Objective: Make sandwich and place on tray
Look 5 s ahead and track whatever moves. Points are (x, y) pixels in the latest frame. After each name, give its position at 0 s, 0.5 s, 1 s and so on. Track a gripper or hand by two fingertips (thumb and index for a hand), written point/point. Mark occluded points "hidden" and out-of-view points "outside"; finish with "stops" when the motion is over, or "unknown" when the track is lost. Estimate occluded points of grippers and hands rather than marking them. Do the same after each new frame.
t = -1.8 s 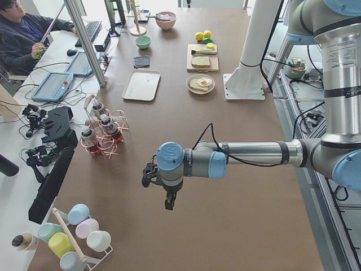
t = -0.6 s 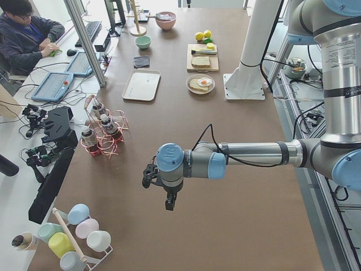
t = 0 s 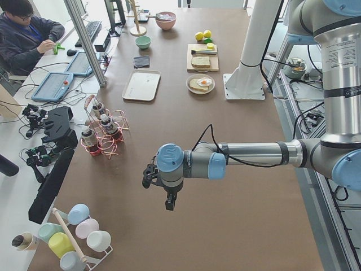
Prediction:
hand on the left: (52, 42)/(56, 46) (45, 38)/(48, 41) stops
robot's left gripper: (172, 206)/(177, 185) (172, 206)/(177, 185) (172, 205)/(177, 185) (168, 199)/(173, 179) (158, 184)/(166, 166) (140, 154)/(153, 139) (147, 130)/(155, 115) (161, 113)/(165, 99) (174, 102)/(176, 89) (184, 93)/(184, 80) (186, 90)/(186, 78)
robot's right gripper: (188, 9)/(189, 4) (188, 9)/(189, 4) (188, 9)/(189, 4) (188, 8)/(188, 4) (184, 7)/(183, 3) (179, 4)/outside (177, 6)/(176, 3) (177, 14)/(178, 11) (183, 27)/(184, 24) (193, 44)/(194, 40) (202, 52)/(201, 49)

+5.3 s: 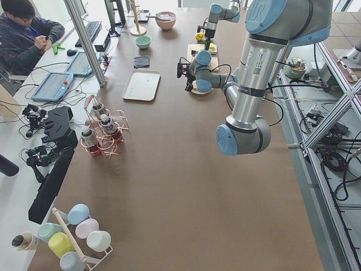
plain bread slice: (201, 62) (201, 62) (201, 62) (200, 61) (199, 57) hidden hidden hidden hidden (201, 80) (201, 81)
robot's right gripper: (204, 56)/(203, 54) (205, 59)/(205, 57) (206, 60)/(206, 58) (206, 59)/(206, 59) (204, 54)/(204, 54) (203, 50)/(203, 50) (205, 59)/(205, 59) (209, 70)/(209, 70) (208, 73)/(208, 73) (207, 74)/(207, 74) (207, 76)/(207, 76)

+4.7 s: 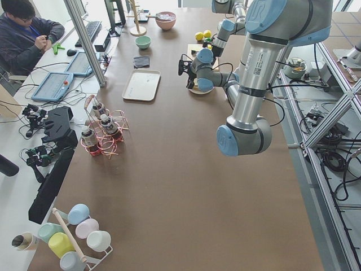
plain bread slice: (201, 80) (201, 81) (200, 82) (200, 82) (200, 82) (200, 82) (200, 82) (200, 82) (200, 82) (192, 79) (183, 76)
round white plate: (200, 84) (200, 84) (200, 84) (200, 84) (200, 84) (200, 84) (200, 84) (200, 84) (200, 84) (192, 81) (183, 78)
bread slice with fried egg: (200, 84) (200, 84) (200, 84) (200, 84) (200, 84) (200, 84) (200, 84) (200, 84) (200, 84) (192, 81) (183, 78)
robot's left gripper: (187, 87)/(188, 74) (187, 87)/(188, 75) (187, 87)/(188, 75) (191, 89)/(192, 77) (194, 93)/(194, 80) (196, 96)/(196, 84) (199, 96)/(199, 87) (200, 96)/(200, 91) (200, 97)/(200, 93) (199, 93)/(199, 93) (190, 88)/(190, 88)
robot's right gripper: (207, 75)/(207, 75) (208, 76)/(208, 76) (204, 75)/(205, 73) (189, 64)/(191, 59) (177, 44)/(177, 38) (178, 23)/(175, 18) (182, 12)/(179, 6) stops

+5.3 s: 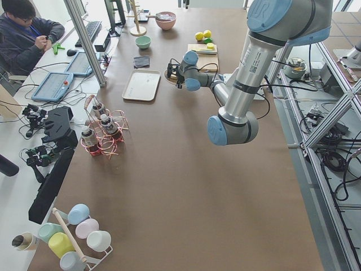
plain bread slice: (178, 74) (163, 76) (149, 78) (139, 80) stops
round white plate: (178, 76) (164, 78) (149, 80) (140, 82) stops
bread slice with fried egg: (178, 76) (163, 79) (149, 81) (139, 83) stops
hand on the left: (45, 37)/(47, 40) (44, 37)/(47, 40) (44, 37)/(46, 40) (44, 37)/(46, 40) (44, 37)/(46, 40) (44, 37)/(46, 40) (44, 37)/(46, 40) (44, 38)/(47, 40) (44, 38)/(47, 41) (46, 40)/(50, 42) (50, 42)/(54, 45)
hand on the right: (48, 41)/(44, 48) (48, 41)/(44, 48) (48, 41)/(44, 48) (47, 41)/(44, 48) (47, 41)/(44, 48) (47, 41)/(44, 48) (48, 41)/(44, 48) (48, 41)/(44, 48) (48, 41)/(44, 48) (53, 38)/(51, 43) (61, 33)/(62, 37)
robot's left gripper: (178, 86)/(178, 86) (161, 88)/(161, 87) (146, 88)/(146, 87) (139, 90)/(140, 89) (139, 90)/(140, 84) (147, 91)/(148, 79) (156, 99)/(159, 86) (157, 132)/(163, 118) (155, 159)/(164, 143) (158, 190)/(167, 172) (165, 204)/(173, 185)
robot's right gripper: (185, 10)/(183, 4) (189, 9)/(188, 4) (190, 9)/(190, 4) stops

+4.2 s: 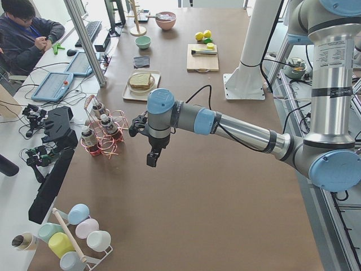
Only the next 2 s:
hand on the left: (44, 38)/(47, 41) (47, 40)/(51, 43) (51, 43)/(55, 46) (54, 46)/(59, 49) (54, 45)/(58, 49)
hand on the right: (48, 41)/(44, 48) (56, 36)/(55, 41) (64, 31)/(66, 35) (72, 26)/(76, 28) (71, 26)/(76, 29)
robot's left gripper: (154, 166)/(163, 149) (160, 198)/(169, 179) (166, 205)/(174, 186) stops

